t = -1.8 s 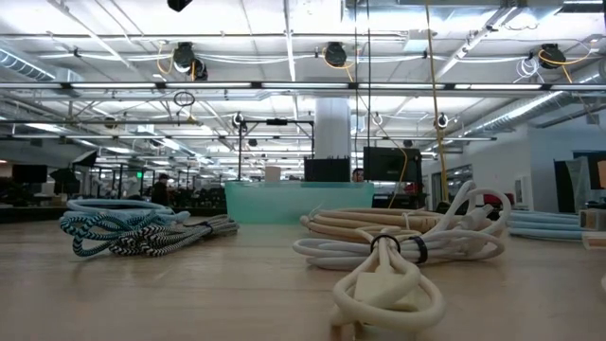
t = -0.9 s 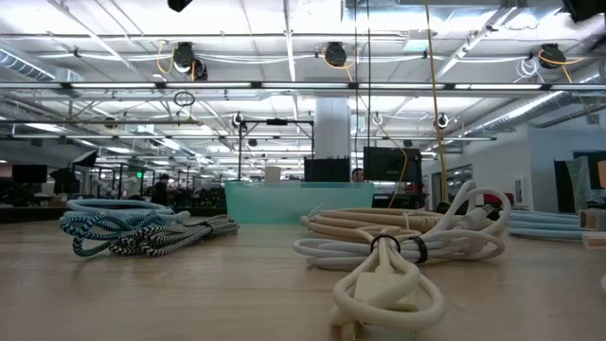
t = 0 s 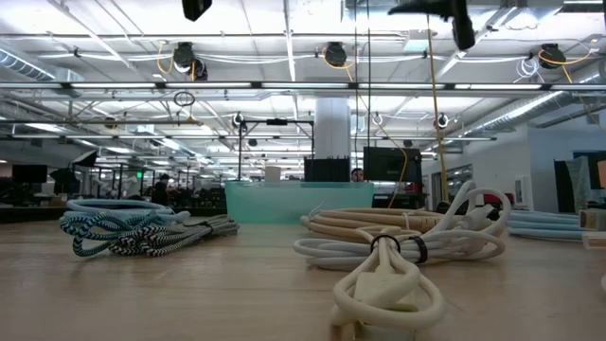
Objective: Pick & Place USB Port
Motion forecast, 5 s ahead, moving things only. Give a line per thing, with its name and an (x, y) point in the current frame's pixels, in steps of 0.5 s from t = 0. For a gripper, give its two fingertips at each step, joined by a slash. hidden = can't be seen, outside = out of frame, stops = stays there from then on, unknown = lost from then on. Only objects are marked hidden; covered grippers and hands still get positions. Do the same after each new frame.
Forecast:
coiled tan USB cable: (386, 224) (386, 224) (386, 224) (386, 224) (386, 224) (386, 224) (385, 221) (368, 100) (354, 79) (339, 57) (325, 36)
robot's left gripper: outside (243, 0)/outside (233, 14)/outside (233, 15)/outside (230, 16)/(228, 0) (228, 17)/(226, 2) (228, 18)/(226, 3) (230, 25)/(230, 11) (231, 34)/(233, 21) stops
robot's right gripper: outside/(390, 8) (349, 88)/(355, 100) (401, 127)/(409, 137) (432, 154)/(442, 159) (421, 195)/(434, 198) (422, 216)/(429, 217) (421, 204)/(422, 204) (398, 120)/(399, 120) (339, 2)/(340, 3) (327, 23)/(327, 24) (343, 46)/(343, 46)

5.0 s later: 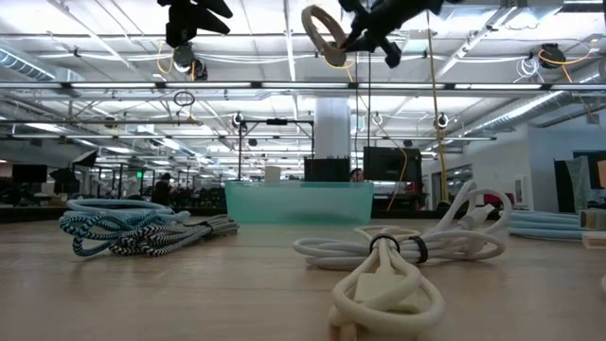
coiled tan USB cable: (325, 36) (315, 64) (315, 75) (328, 81) (328, 76) (326, 75) (327, 75) (325, 73) (322, 74) (324, 71) (326, 58)
robot's left gripper: (229, 31)/(231, 17) (212, 49)/(214, 36) (228, 66)/(230, 65) (266, 61)/(271, 54) (271, 77)/(272, 63) (260, 87)/(262, 74) (252, 82)/(260, 77) (301, 61)/(302, 61) (281, 52)/(290, 50) (289, 60)/(299, 56) (297, 55)/(307, 51)
robot's right gripper: (343, 46)/(343, 46) (331, 60)/(331, 60) (331, 73)/(332, 73) (350, 75)/(351, 75) (348, 70)/(349, 70) (347, 69)/(347, 69) (352, 67)/(353, 67) (340, 58)/(340, 58) (342, 59)/(343, 59) (345, 65)/(345, 65) (346, 53)/(346, 53)

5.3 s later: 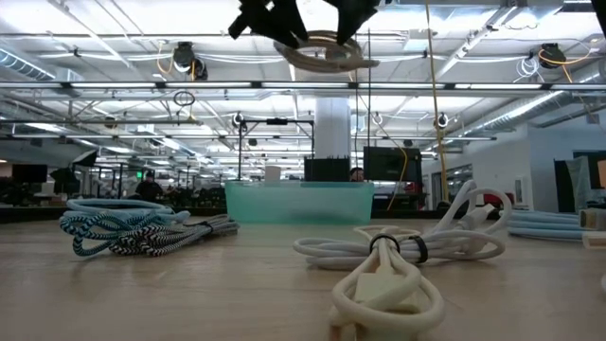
coiled tan USB cable: (324, 52) (358, 2) (358, 0) (358, 0) hidden hidden hidden hidden hidden (343, 0) (329, 18)
robot's left gripper: (299, 46)/(308, 39) outside outside outside outside outside outside outside outside outside (284, 37)/(294, 30)
robot's right gripper: (346, 42)/(346, 42) outside outside outside outside outside outside outside outside outside (338, 5)/(338, 5)

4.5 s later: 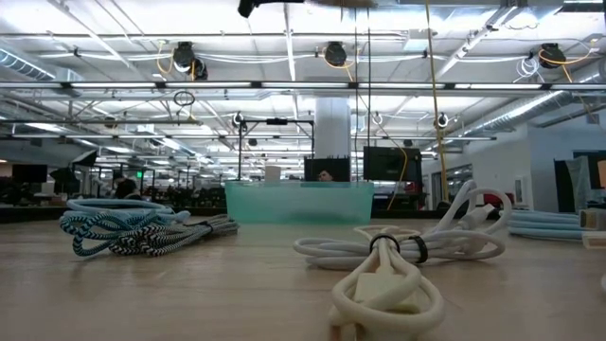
coiled tan USB cable: (343, 0) (329, 18) (314, 35) (305, 73) (296, 116) (289, 153) (287, 163) (292, 186) (294, 203) stops
robot's left gripper: outside (284, 37)/(294, 30) (284, 57)/(294, 55) (277, 82)/(281, 80) (261, 121)/(265, 119) (254, 181)/(259, 180) (253, 182)/(258, 181) (252, 183)/(269, 179) (254, 182)/(268, 179) (272, 177)/(272, 177) (273, 196)/(273, 196)
robot's right gripper: outside (338, 5)/(338, 5) (332, 4)/(333, 4) (318, 2)/(324, 5) (327, 9)/(332, 11) outside outside outside outside (339, 7)/(342, 9) (341, 14)/(341, 14)

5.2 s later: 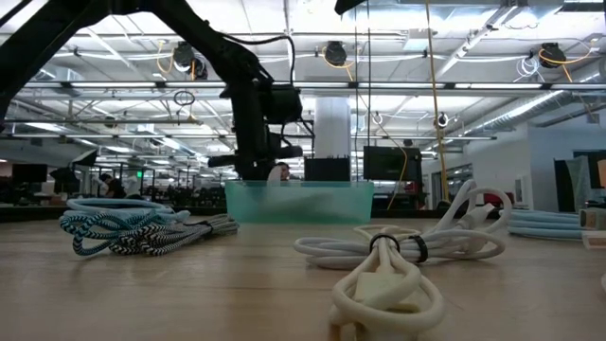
coiled tan USB cable: (291, 202) (287, 202) (276, 202) (276, 202) (270, 201) (267, 194) (269, 198) (273, 204) (278, 206) (270, 204) (270, 206)
translucent teal bin: (299, 203) (299, 203) (289, 203) (289, 203) (282, 203) (285, 201) (290, 201) (295, 201) (298, 202) (291, 202) (286, 202)
robot's left gripper: (263, 201)/(263, 201) (249, 206)/(249, 206) (248, 205)/(248, 205) (245, 206)/(245, 206) (237, 206)/(237, 206) (231, 205)/(231, 205) (244, 188)/(244, 188) (280, 182)/(280, 182) (294, 179)/(294, 179) (279, 204)/(279, 204) (282, 189)/(282, 189)
robot's right gripper: (342, 15)/(342, 15) (342, 15)/(342, 15) (354, 63)/(354, 63) (370, 153)/(370, 153) (351, 167)/(351, 167) (364, 187)/(364, 187) (373, 190)/(373, 190) (371, 188)/(371, 188) (367, 186)/(367, 186) stops

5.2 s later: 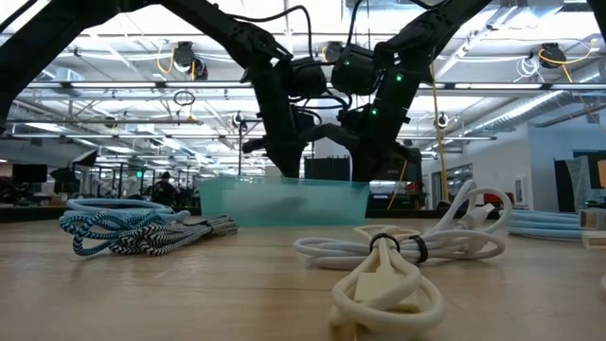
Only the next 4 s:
coiled tan USB cable: (272, 207) (272, 207) (272, 207) (283, 206) (296, 206) stops
translucent teal bin: (284, 202) (284, 202) (284, 202) (295, 202) (308, 203) (312, 203) (316, 203) stops
robot's left gripper: (297, 182)/(297, 182) (290, 155)/(290, 155) (194, 145)/(194, 145) (177, 205)/(177, 205) (229, 197)/(229, 197) (256, 135)/(256, 135) (284, 164)/(284, 164) (272, 196)/(272, 196) (268, 198)/(268, 198)
robot's right gripper: (365, 184)/(365, 184) (351, 118)/(351, 118) (369, 65)/(369, 65) (369, 48)/(369, 48) (371, 41)/(371, 41) stops

